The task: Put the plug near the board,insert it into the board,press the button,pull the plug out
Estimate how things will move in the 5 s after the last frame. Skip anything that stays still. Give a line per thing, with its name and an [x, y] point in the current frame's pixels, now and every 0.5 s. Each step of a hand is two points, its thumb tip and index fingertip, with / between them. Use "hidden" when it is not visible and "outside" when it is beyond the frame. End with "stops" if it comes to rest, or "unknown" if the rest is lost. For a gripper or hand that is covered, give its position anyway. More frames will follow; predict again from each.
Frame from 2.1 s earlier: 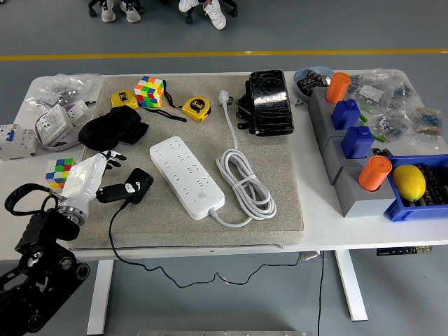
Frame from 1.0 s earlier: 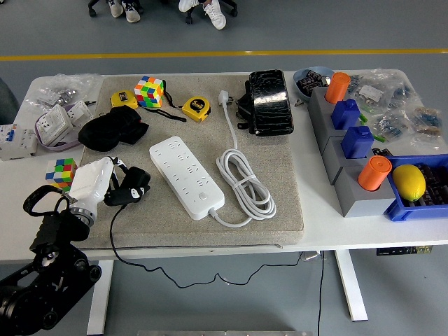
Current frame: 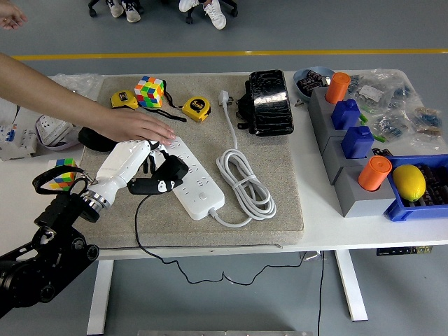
black power adapter: [169, 173] [169, 176] [164, 177] stops
white and black robot hand: [183, 182]/[169, 157] [179, 185]/[167, 161] [172, 186]/[161, 162] [170, 186]/[160, 162] [169, 188]/[157, 165] [167, 190]/[156, 166] [168, 190]/[158, 163] [168, 185]/[158, 151] [172, 188]/[164, 159] [175, 196]/[166, 169] [180, 196]/[170, 167]
human hand on the right: [148, 119]/[174, 131] [148, 124]/[177, 136] [158, 127]/[185, 141] stops
human hand with wristband on the left: [13, 27]/[27, 20] [104, 76]/[132, 68] [98, 85]/[134, 74] stops

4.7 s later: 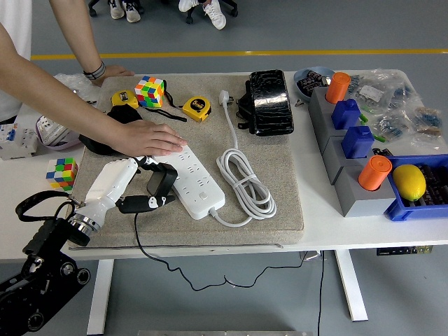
black power adapter: [162, 180] [165, 178] [167, 176] stops
white and black robot hand: [175, 198]/[165, 170] [183, 194]/[173, 166] [189, 191]/[179, 162] [190, 191]/[178, 161] [192, 194]/[179, 163] [202, 190]/[189, 158] [222, 186]/[213, 157] [204, 218]/[211, 194] [196, 226]/[207, 199] stops

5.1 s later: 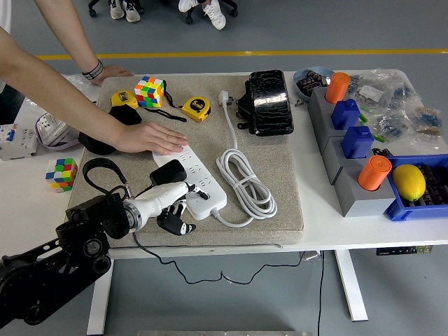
white and black robot hand: [196, 227]/[208, 198] [208, 206]/[216, 174] [208, 174]/[204, 157] [208, 168]/[201, 155] [205, 211]/[209, 193] [203, 227]/[211, 201] [202, 228]/[210, 198] [200, 227]/[209, 197] [206, 217]/[213, 183] [203, 172]/[201, 149] [196, 176]/[186, 153]

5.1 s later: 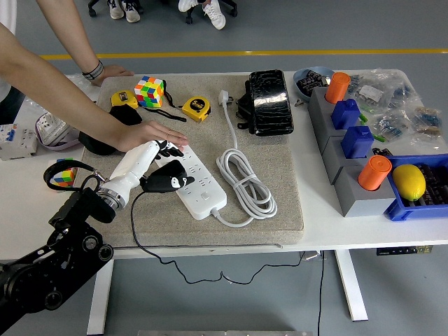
black power adapter: [168, 174] [168, 174] [169, 175] [163, 173] [147, 167] [140, 176] [139, 182] stops
white and black robot hand: [195, 179]/[183, 155] [192, 182]/[177, 153] [186, 188]/[174, 159] [177, 183]/[169, 157] [163, 176]/[155, 153] [156, 183]/[145, 159] [154, 177]/[140, 152] [146, 155]/[127, 130] [123, 132]/[111, 119] [97, 122]/[90, 113] [92, 125]/[85, 117]
human hand on the right: [160, 128]/[188, 139] [160, 128]/[188, 139] [160, 128]/[188, 139] [160, 128]/[188, 138] [161, 127]/[188, 138] [133, 89]/[155, 101] [8, 71]/[24, 78] outside outside outside outside
human hand with wristband on the left: [98, 85]/[134, 74] [98, 85]/[134, 74] [98, 85]/[134, 74] [98, 85]/[134, 74] [98, 85]/[134, 74] [98, 84]/[134, 74] [88, 73]/[109, 72] [34, 64]/[40, 60] outside outside outside

